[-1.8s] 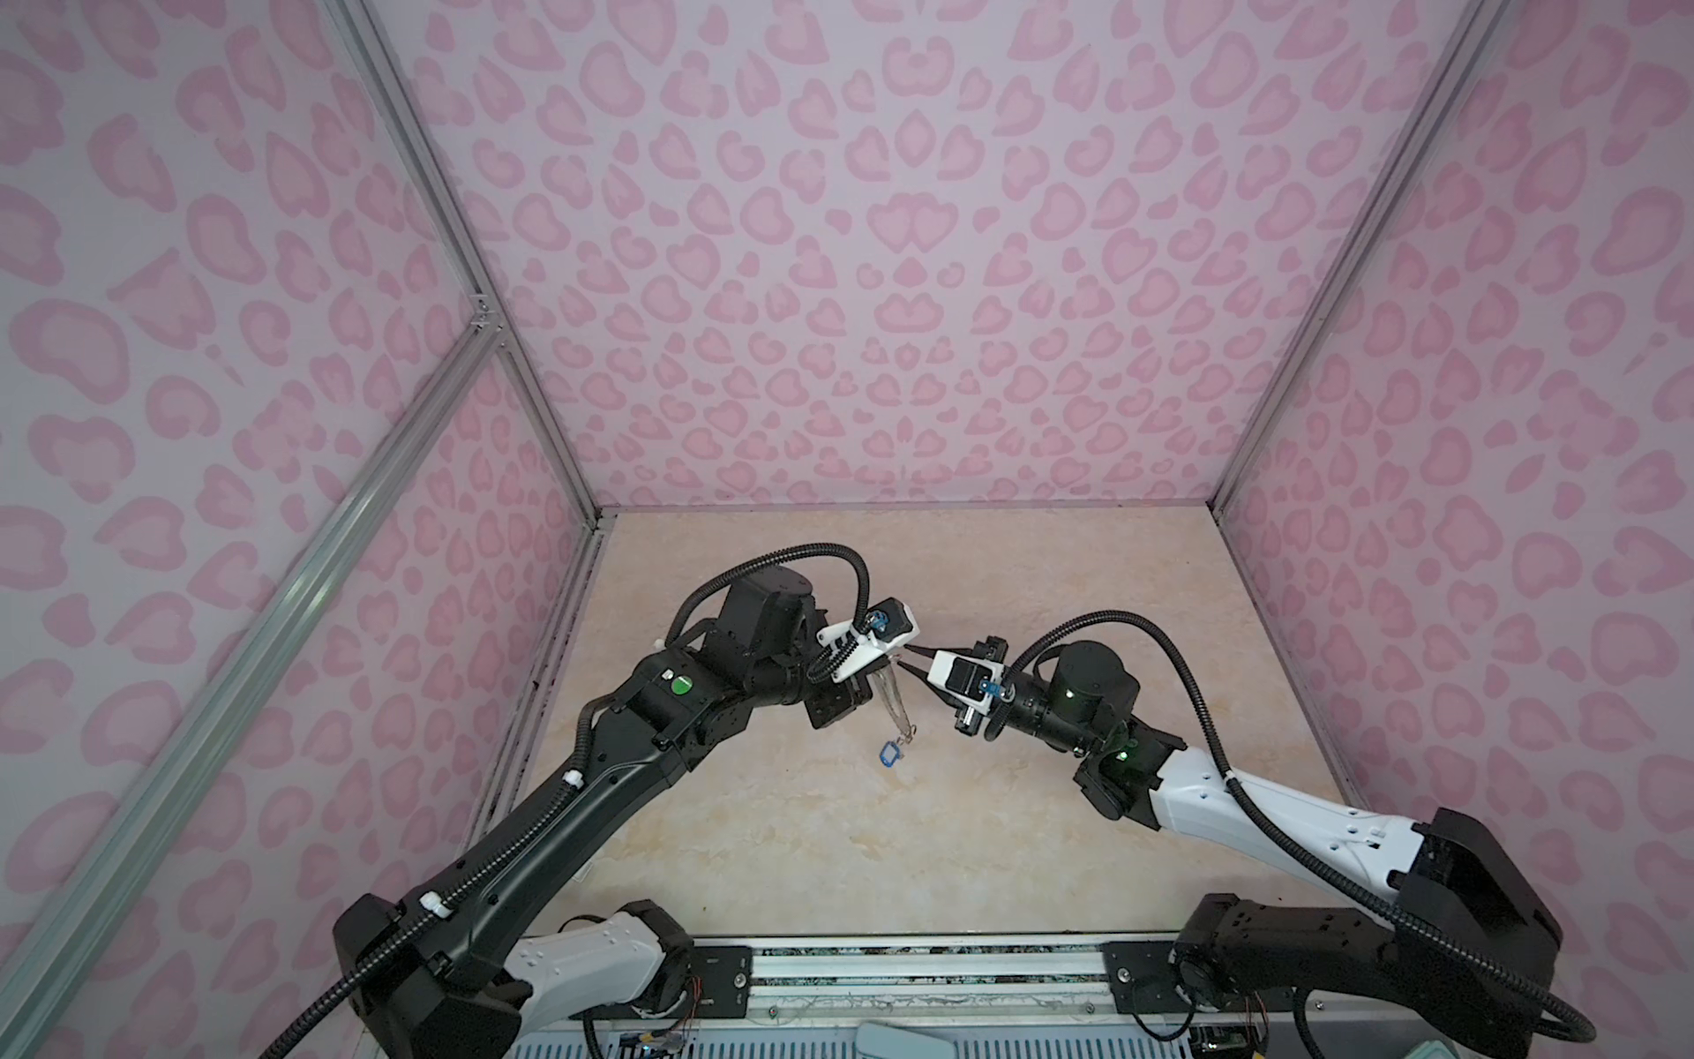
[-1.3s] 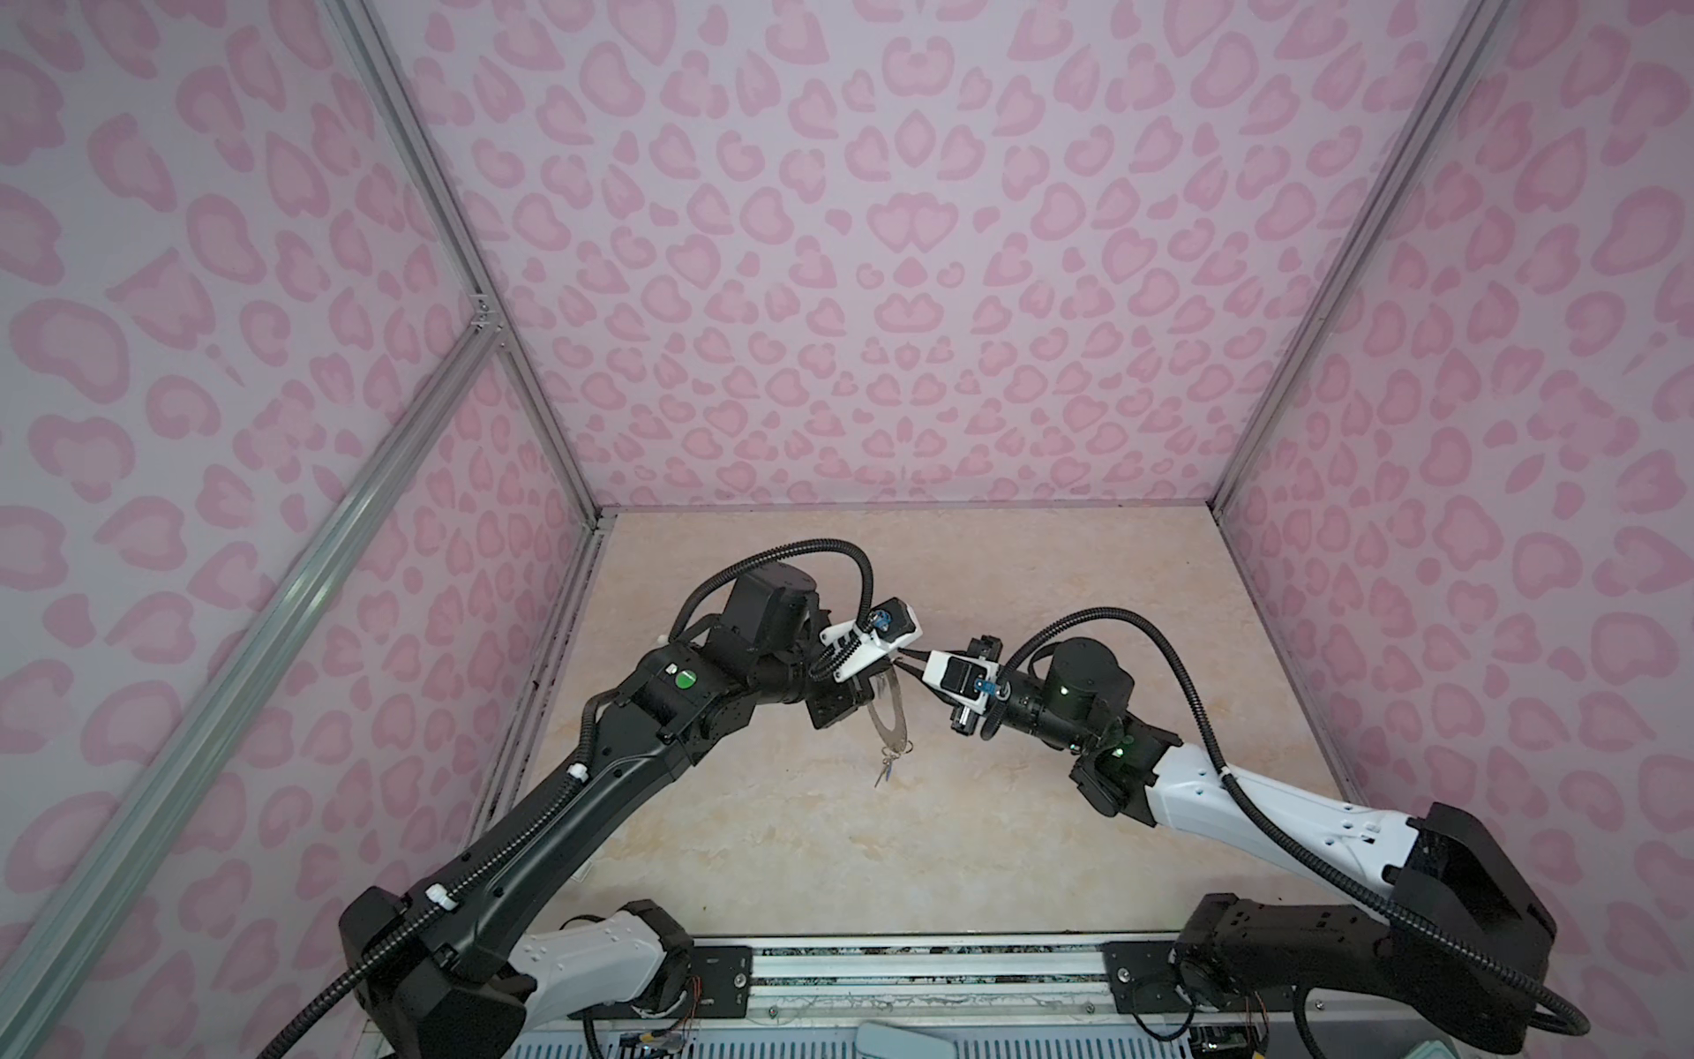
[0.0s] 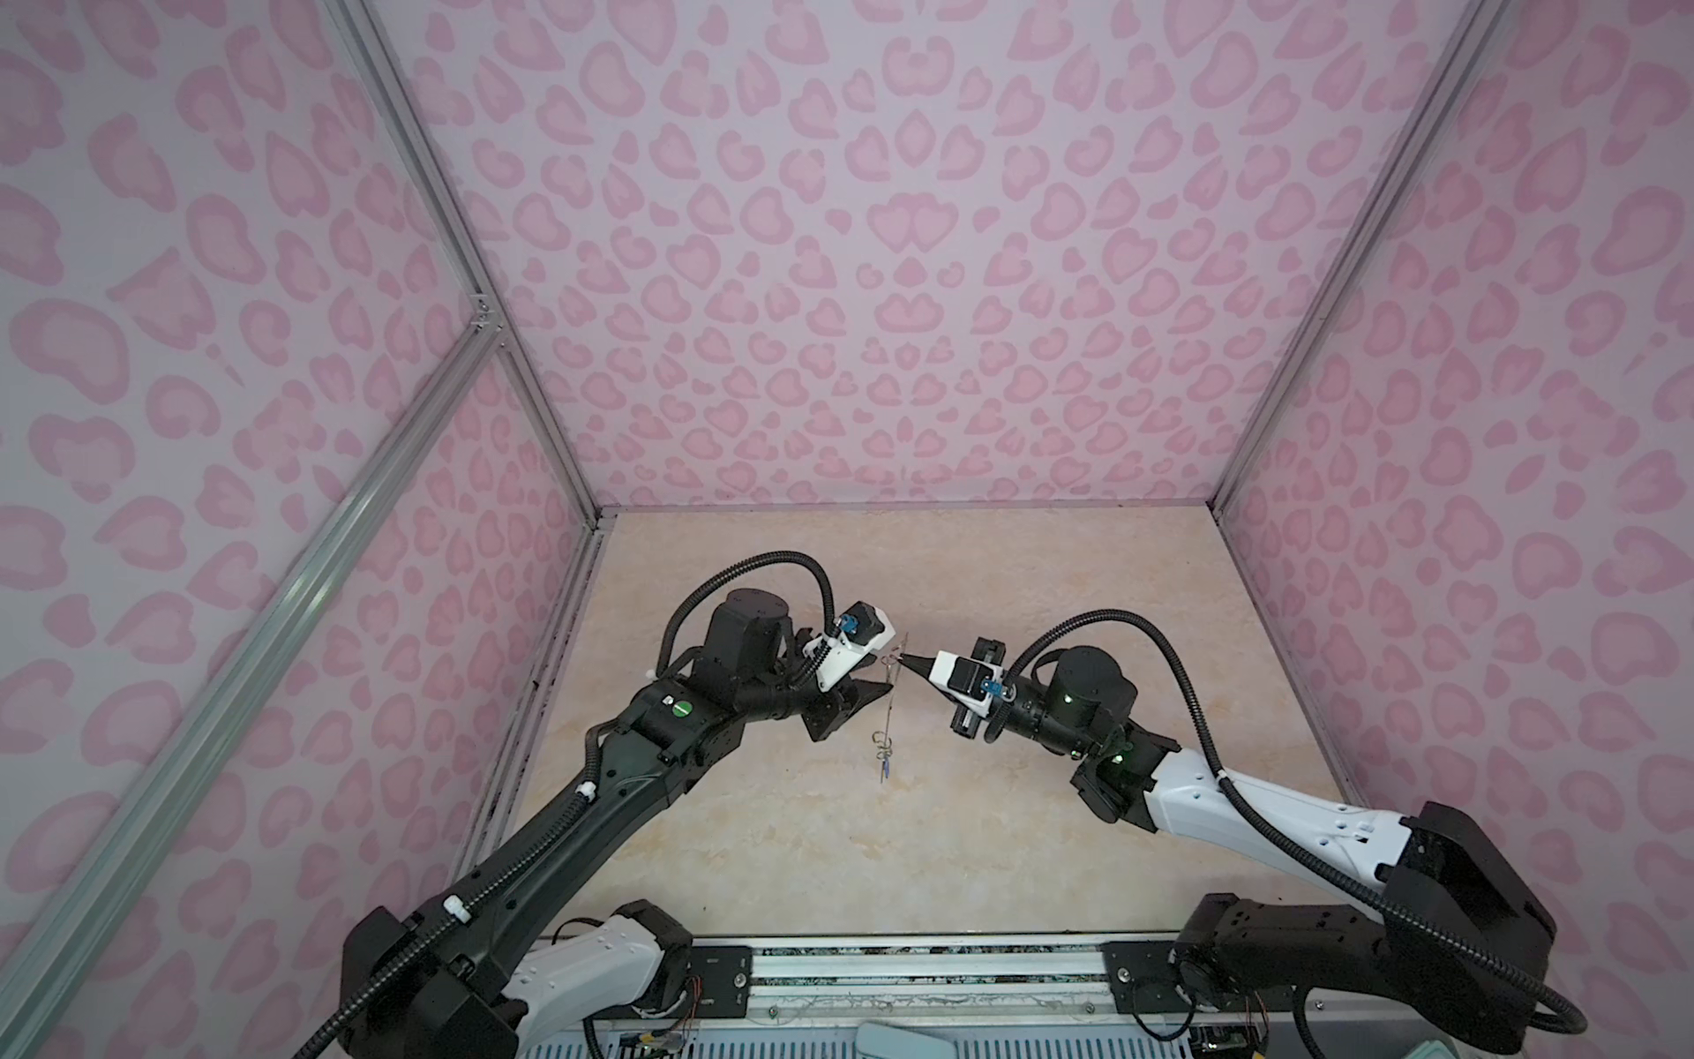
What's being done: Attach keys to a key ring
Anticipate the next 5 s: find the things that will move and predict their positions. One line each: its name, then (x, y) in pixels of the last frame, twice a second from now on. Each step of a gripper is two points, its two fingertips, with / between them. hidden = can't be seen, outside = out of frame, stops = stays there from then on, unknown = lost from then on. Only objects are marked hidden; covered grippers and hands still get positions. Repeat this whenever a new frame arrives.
blue-headed key: (884, 768) (905, 736) (916, 741) (913, 733) (930, 733) (907, 761) (916, 771) (880, 752) (913, 771) (912, 752) (885, 751)
robot's left gripper: (875, 661)/(889, 687) (886, 661)/(896, 678) (895, 663)/(896, 665) (900, 672)/(901, 674) (895, 669)/(904, 689) (872, 638)/(882, 656) (889, 646)/(895, 660) (895, 655)/(896, 655) (882, 645)/(882, 646) stops
robot's right gripper: (901, 659)/(901, 658) (903, 653)/(903, 653) (903, 647)/(903, 646) (907, 641)/(907, 640) (916, 636)/(916, 636) (910, 646)/(910, 645) (906, 653)/(906, 652) (902, 652)/(902, 652) (913, 635)/(921, 616) (898, 655)/(902, 641) (889, 656)/(893, 646)

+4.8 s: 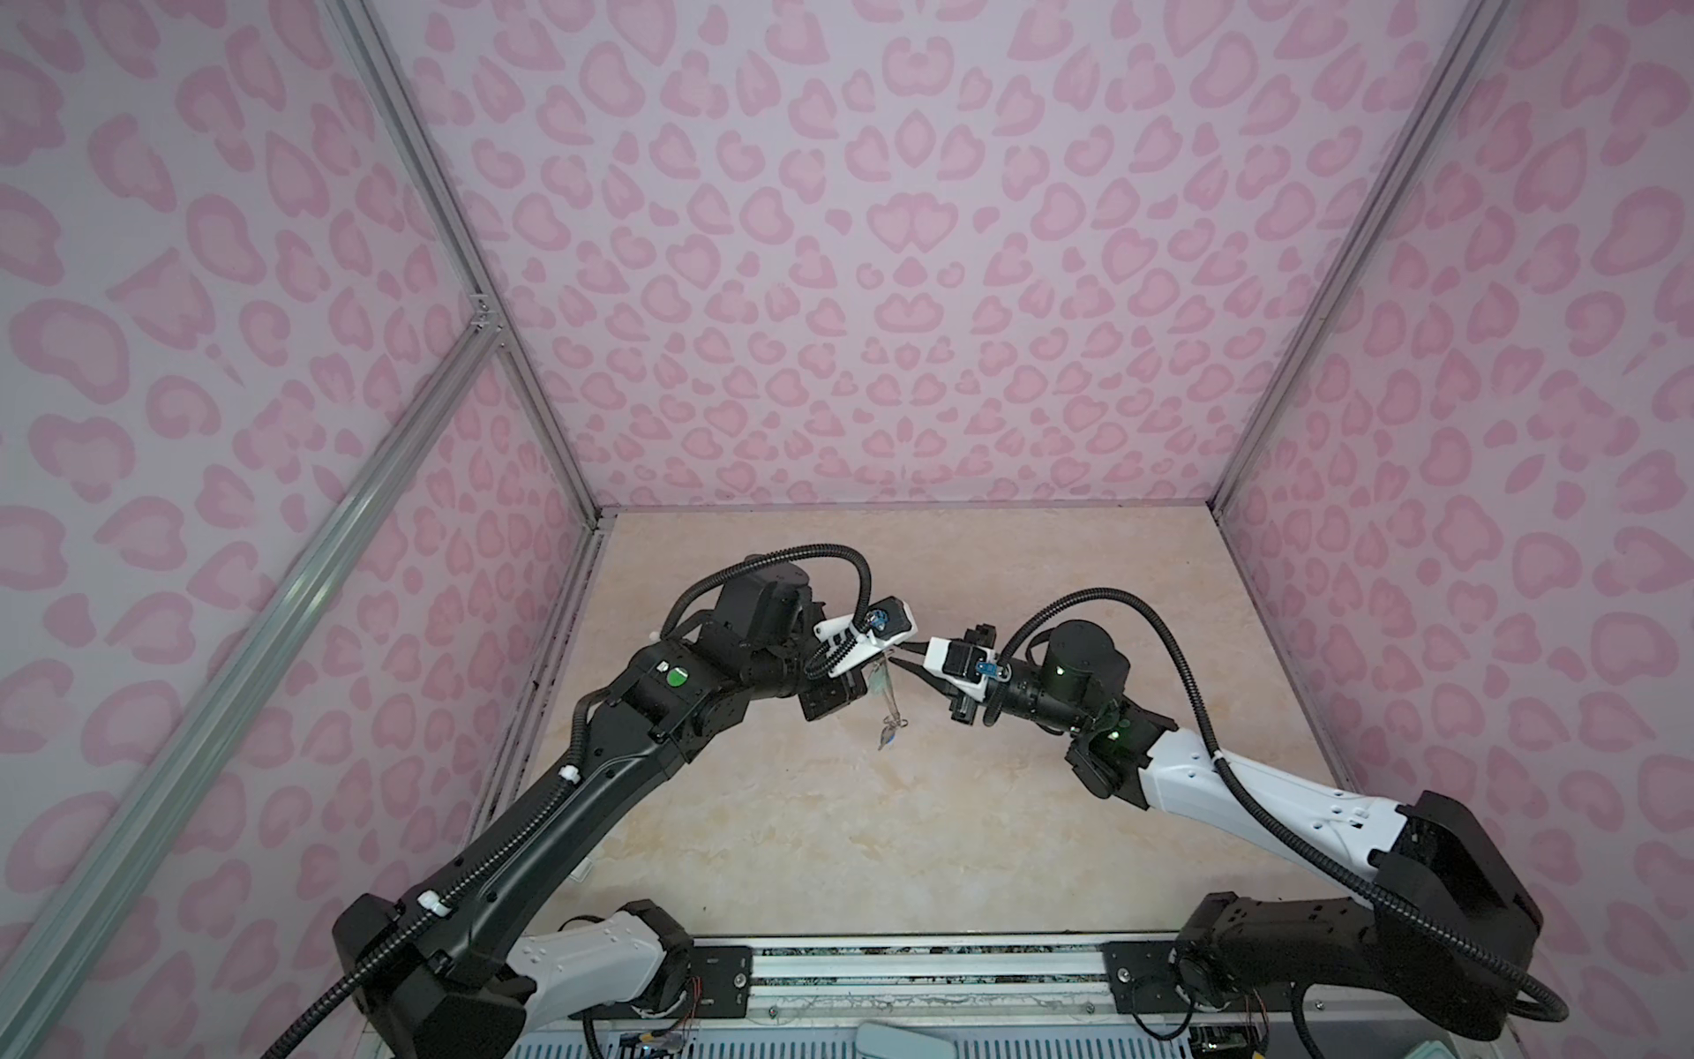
large flat metal key ring: (881, 675) (881, 696) (892, 688) (904, 676) (916, 664) (924, 664) (923, 663) (918, 681) (909, 687) (905, 680) (969, 654)
blue-headed key: (887, 733) (881, 778) (903, 760) (913, 747) (924, 733) (948, 713) hidden (929, 768) (888, 737) (879, 729) (1006, 691)
pale green key: (873, 680) (871, 688) (884, 665) (890, 661) (896, 657) (903, 660) (913, 667) (909, 665) (903, 659) (911, 644) (966, 620)
robot's left gripper: (880, 653)/(880, 654) (881, 662)/(882, 663) (855, 656)/(870, 686) (879, 665)/(895, 697) (896, 668)/(898, 672) (904, 674)/(905, 675) (912, 678)/(913, 680) (899, 670)/(900, 672) (888, 665)/(889, 667) (888, 643)/(888, 645) (959, 627)/(959, 629)
robot's right gripper: (890, 658)/(894, 646) (890, 655)/(890, 654) (897, 656)/(897, 656) (902, 647)/(902, 646) (907, 642)/(907, 641) (913, 645)/(913, 644) (913, 649)/(913, 648) (921, 652)/(921, 652) (918, 660)/(918, 659) (929, 651)/(935, 640) (1043, 623)/(1061, 614)

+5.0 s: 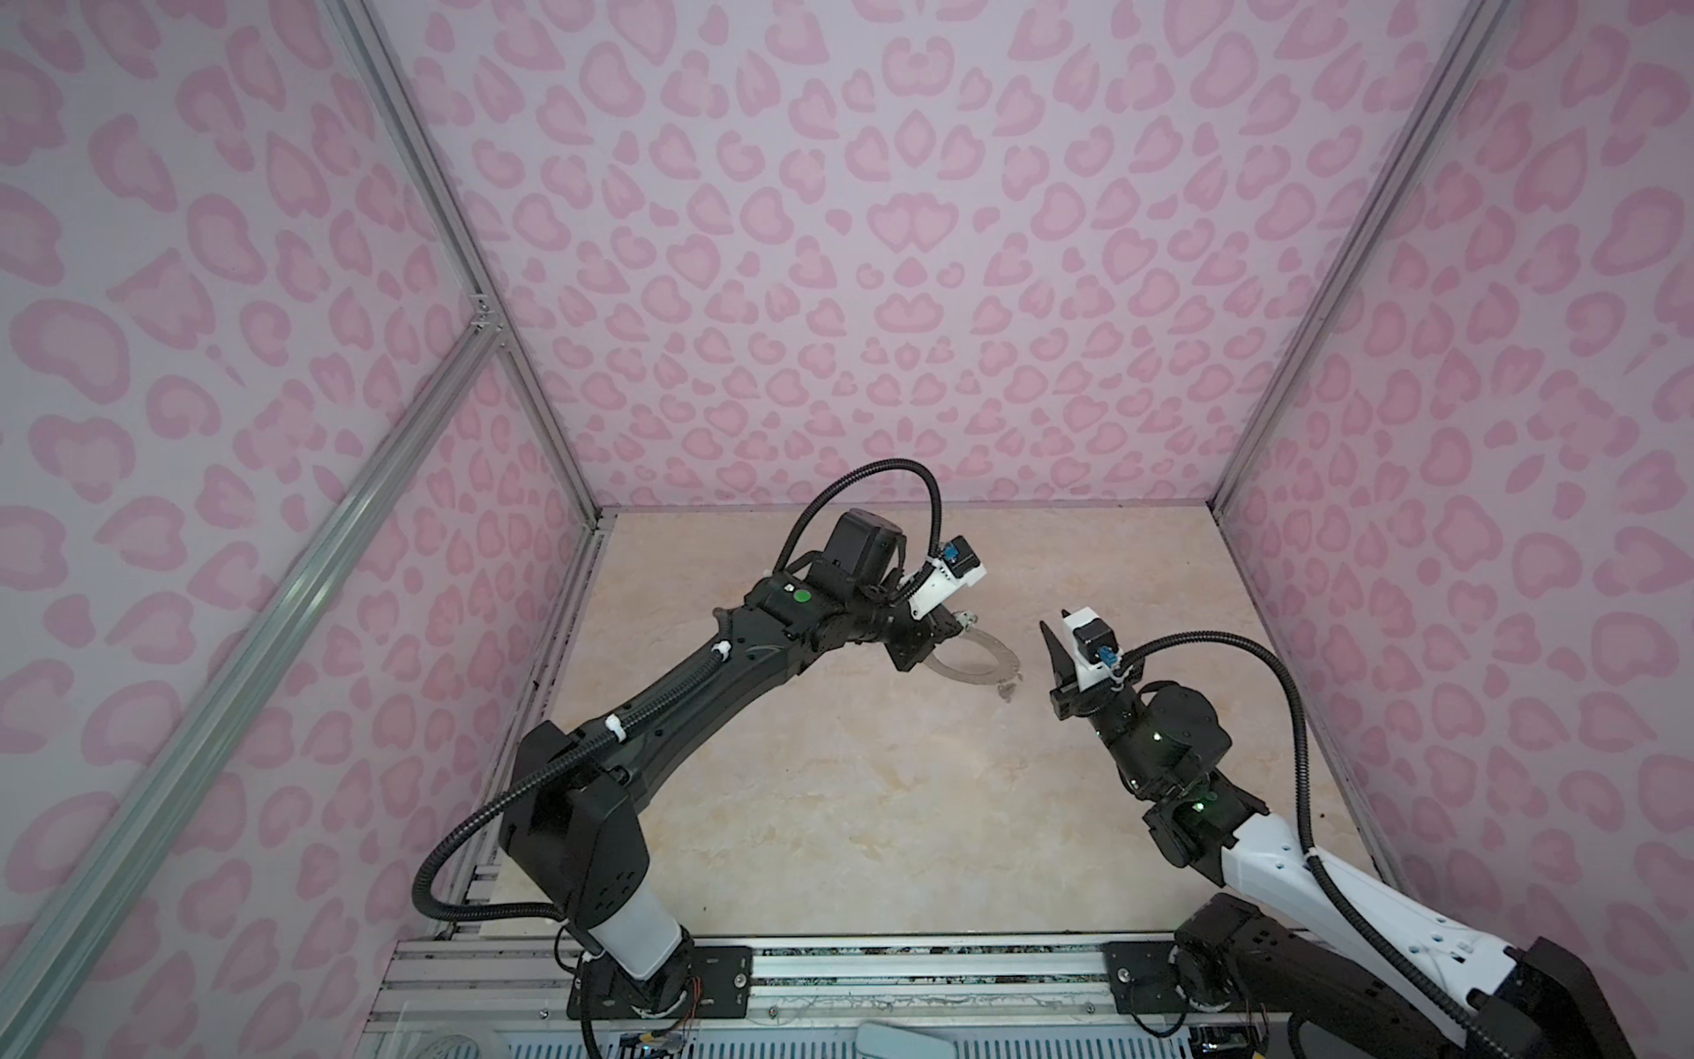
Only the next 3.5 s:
large flat metal key ring: (969, 654) (916, 654) (895, 665) (868, 702) stops
blue-headed key: (1006, 691) (969, 686) (932, 702) (897, 667) stops
pale green key: (966, 620) hidden hidden (807, 691) stops
robot's left gripper: (959, 627)/(959, 629) (910, 654)/(911, 655) (849, 670)/(850, 671) (800, 685)/(811, 694) (686, 667)/(741, 677) (661, 658)/(719, 655) stops
robot's right gripper: (1043, 623)/(1061, 614) (1057, 641)/(1075, 633) (1049, 646)/(1066, 639) (1054, 642)/(1073, 634) (1088, 656)/(1154, 648) (1098, 648)/(1164, 645) stops

